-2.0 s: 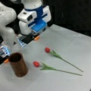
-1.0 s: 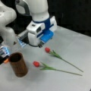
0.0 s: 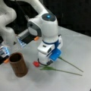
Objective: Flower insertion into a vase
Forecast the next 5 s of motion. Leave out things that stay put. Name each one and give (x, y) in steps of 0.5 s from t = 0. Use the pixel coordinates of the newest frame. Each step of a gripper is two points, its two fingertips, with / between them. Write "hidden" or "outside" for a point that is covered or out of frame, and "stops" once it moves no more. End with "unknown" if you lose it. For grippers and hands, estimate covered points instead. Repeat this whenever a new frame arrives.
red tulip: (56, 69) (56, 69) (56, 69) (56, 69) (56, 69) (56, 69) (56, 69) (56, 69) (56, 68) (56, 68) (55, 65)
gripper: (49, 63)/(56, 55) (51, 65)/(58, 57) (51, 68)/(58, 60) (54, 71)/(60, 63) (54, 73)/(61, 65) (56, 74)/(62, 66) (57, 74)/(62, 67) (60, 70)/(60, 70) (59, 71)/(59, 70) (58, 71)/(58, 71) (56, 66)/(57, 65)

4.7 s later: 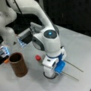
red tulip: (56, 68) (55, 63) (55, 58) (53, 53) (42, 43) (24, 32) hidden hidden hidden hidden hidden
gripper: (57, 70)/(58, 70) (56, 65)/(57, 64) (57, 63)/(57, 63) (54, 56)/(55, 55) (44, 46)/(45, 46) (26, 34)/(27, 34) (12, 37)/(12, 37) outside outside outside outside

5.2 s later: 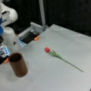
red tulip: hidden hidden hidden (0, 42) (4, 46) (6, 47) (8, 48) (9, 48) stops
gripper: outside outside outside outside (4, 48)/(4, 48) (10, 54)/(11, 54) (13, 56)/(14, 55) (11, 58)/(19, 52) (13, 58)/(24, 50) (20, 54)/(30, 46) (24, 48)/(34, 40)

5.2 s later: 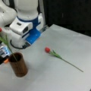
gripper: (25, 46)/(35, 38) (31, 42)/(40, 34) (38, 39)/(46, 32) (43, 41)/(50, 33) (48, 44)/(56, 36) (52, 48)/(58, 41) (54, 51)/(60, 44) (53, 54)/(60, 47) (55, 57)/(61, 50) (56, 59)/(62, 53) (56, 61)/(63, 54)

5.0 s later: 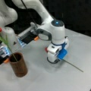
red tulip: (63, 59) (63, 59) (63, 59) (63, 59) (63, 59) (63, 57) (61, 49) (54, 39) (47, 29) (37, 28) (25, 31)
gripper: (56, 61)/(63, 54) (57, 62)/(63, 55) (57, 62)/(63, 55) (60, 59)/(63, 57) (61, 58)/(61, 58) (60, 57)/(61, 56) (59, 49)/(59, 48) (54, 35)/(54, 35) (45, 29)/(45, 29) (35, 28)/(36, 28) (24, 32)/(25, 32)

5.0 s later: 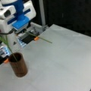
red tulip: (25, 31) (17, 31) (5, 30) hidden hidden hidden hidden (0, 40) stops
gripper: (24, 32)/(25, 32) (17, 32)/(17, 31) (6, 31)/(7, 30) outside outside outside outside outside stops

